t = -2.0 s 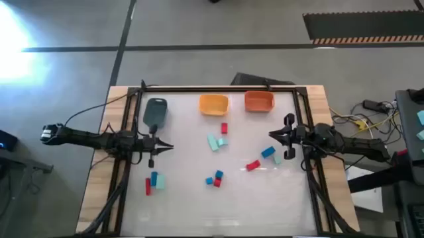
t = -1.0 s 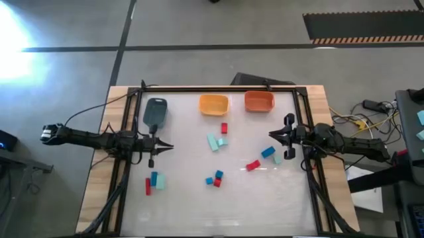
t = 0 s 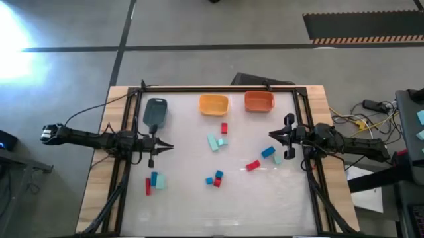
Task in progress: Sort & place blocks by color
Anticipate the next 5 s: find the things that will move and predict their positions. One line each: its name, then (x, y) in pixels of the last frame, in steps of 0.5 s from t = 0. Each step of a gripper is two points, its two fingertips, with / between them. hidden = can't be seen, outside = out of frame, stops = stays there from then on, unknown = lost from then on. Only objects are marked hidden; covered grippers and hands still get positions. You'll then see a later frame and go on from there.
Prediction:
robot's left gripper: (174, 149)/(174, 149) (174, 146)/(174, 146) (166, 133)/(166, 133) (171, 118)/(171, 119) (206, 126)/(206, 127) (208, 143)/(208, 143) (210, 138)/(209, 142) (218, 137)/(213, 145) (216, 138)/(211, 147) (218, 139)/(212, 147) (215, 143)/(210, 151)
robot's right gripper: (267, 137)/(267, 135) (267, 138)/(267, 137) (267, 134)/(267, 133) (279, 126)/(279, 125) (287, 124)/(287, 122) (283, 123)/(283, 122) (278, 126)/(277, 125) stops

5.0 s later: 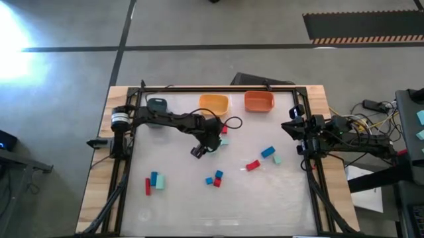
long mint green block: (211, 147) (210, 148) (210, 146) (209, 139) (212, 108) (214, 100) (214, 105) stops
robot's left gripper: (215, 143)/(210, 151) (215, 143)/(210, 151) (210, 146)/(208, 151) (207, 140)/(207, 144) (211, 103)/(212, 108) (215, 98)/(216, 103) (216, 97)/(218, 104) (225, 120)/(226, 130) (205, 146)/(206, 156) (188, 134)/(191, 143) (186, 134)/(190, 141)
robot's right gripper: (275, 128)/(275, 126) (274, 128)/(274, 127) (273, 128)/(273, 127) (274, 128)/(273, 127) (275, 126)/(275, 125) (274, 127)/(274, 125) (274, 126)/(274, 125) (274, 126)/(273, 125) (273, 123)/(273, 122) (264, 125)/(264, 123) (263, 124)/(263, 123)

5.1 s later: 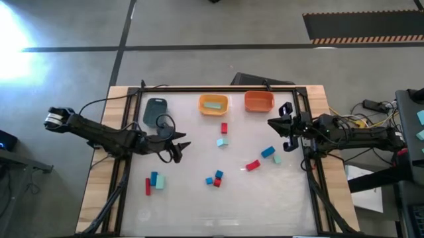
red arch block: (253, 165) (253, 165) (253, 165) (253, 165) (253, 165) (253, 165) (253, 165) (253, 165) hidden (252, 95) hidden
robot's right gripper: (264, 123)/(264, 122) (260, 126)/(260, 125) (251, 139)/(251, 138) (259, 153)/(258, 152) (258, 163)/(258, 159) (254, 169)/(251, 158) (251, 171)/(248, 162) (250, 171)/(248, 164) (249, 167)/(247, 163) (247, 133)/(247, 129) (257, 103)/(258, 99)

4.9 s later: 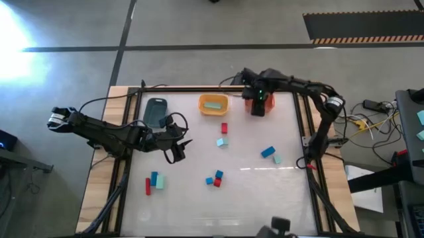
robot's right gripper: (256, 105)/(256, 101) (256, 102)/(256, 99) (255, 102)/(257, 96) (245, 106)/(247, 101) (222, 130)/(223, 127) (217, 139)/(218, 135) (218, 147)/(219, 136) (221, 150)/(220, 140) (221, 147)/(220, 137) stops

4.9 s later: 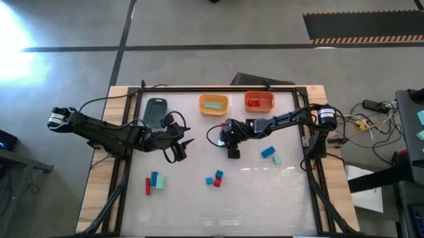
mint green triangular block: (223, 141) (218, 134) (218, 124) (217, 114) (217, 109) stops
robot's left gripper: (190, 129)/(194, 138) (190, 129)/(194, 138) (190, 129)/(194, 138) (191, 129)/(195, 138) (176, 145)/(182, 150) (151, 171)/(156, 175) (150, 171)/(155, 175) (151, 171)/(157, 176) (151, 168)/(157, 173) (154, 171)/(155, 172) (148, 180)/(154, 183)
robot's right gripper: (221, 145)/(221, 140) (217, 136)/(216, 131) (217, 103)/(218, 98) (218, 103)/(220, 95) (217, 120)/(218, 113) (220, 139)/(220, 132) (222, 147)/(222, 140) (227, 161)/(227, 154) (230, 165)/(230, 158) (230, 163)/(229, 157) (226, 163)/(225, 157)

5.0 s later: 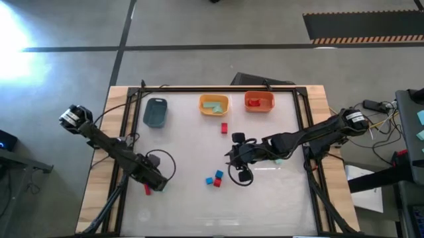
robot's left gripper: (148, 180)/(154, 183) (147, 177)/(155, 181) (150, 178)/(154, 180) (160, 161)/(164, 164) (177, 121)/(180, 125) (158, 104)/(162, 107) (155, 106)/(161, 110) (166, 119)/(173, 124) (183, 140)/(186, 147) (184, 138)/(186, 147) (180, 131)/(183, 140)
robot's right gripper: (226, 163)/(225, 157) (226, 163)/(224, 156) (226, 163)/(225, 157) (228, 162)/(226, 157) (227, 158)/(225, 154) (234, 143)/(233, 140) (236, 141)/(236, 138) (233, 129)/(233, 126) (229, 131)/(229, 124) (225, 135)/(226, 125) (218, 126)/(223, 121)

